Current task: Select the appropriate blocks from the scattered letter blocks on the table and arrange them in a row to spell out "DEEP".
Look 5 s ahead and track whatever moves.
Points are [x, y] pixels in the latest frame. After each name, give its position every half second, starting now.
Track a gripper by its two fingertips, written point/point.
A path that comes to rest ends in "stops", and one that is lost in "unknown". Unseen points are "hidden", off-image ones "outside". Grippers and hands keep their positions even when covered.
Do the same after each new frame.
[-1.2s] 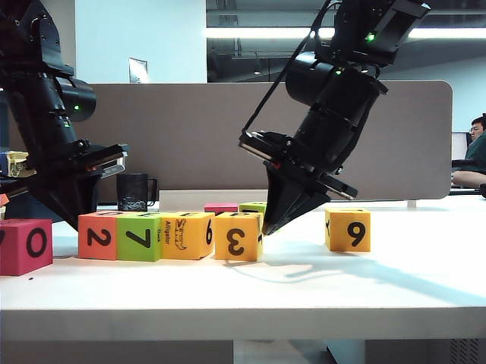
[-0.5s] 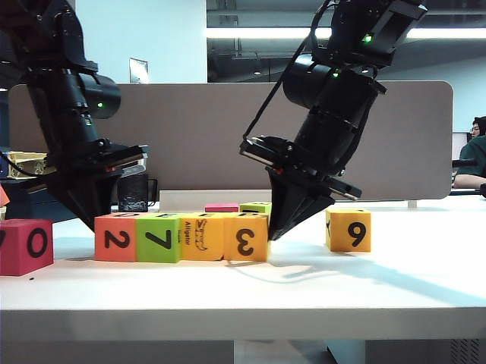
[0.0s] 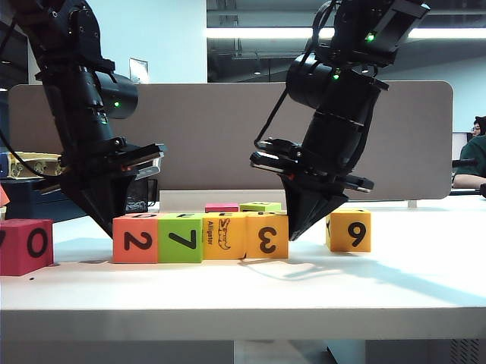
robot's left gripper: [126, 239]/[128, 239] [120, 241]/[121, 240] [116, 242]/[118, 241] [105, 243]/[106, 243] [116, 241]/[117, 241] [94, 239]/[96, 239] [131, 119]/[132, 119] [183, 26]/[185, 26] stops
robot's right gripper: [288, 244]/[288, 244] [292, 245]/[292, 245] [294, 239]/[294, 239] [295, 238]/[295, 238] [294, 238]/[294, 238] [304, 229]/[304, 229] [319, 112]/[319, 112] [343, 11]/[343, 11] [350, 15]/[350, 15] [359, 20]/[359, 20] outside

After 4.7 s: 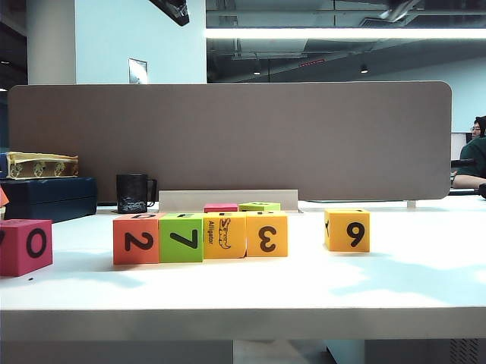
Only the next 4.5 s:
robot's left gripper: [186, 25]/[187, 24] [187, 24]/[188, 24] [188, 24]/[189, 23] [189, 23]/[190, 23] [189, 23]/[190, 23] [194, 20]/[195, 19] [118, 0]/[120, 0] outside outside outside
robot's right gripper: [394, 19]/[394, 19] outside outside outside stops

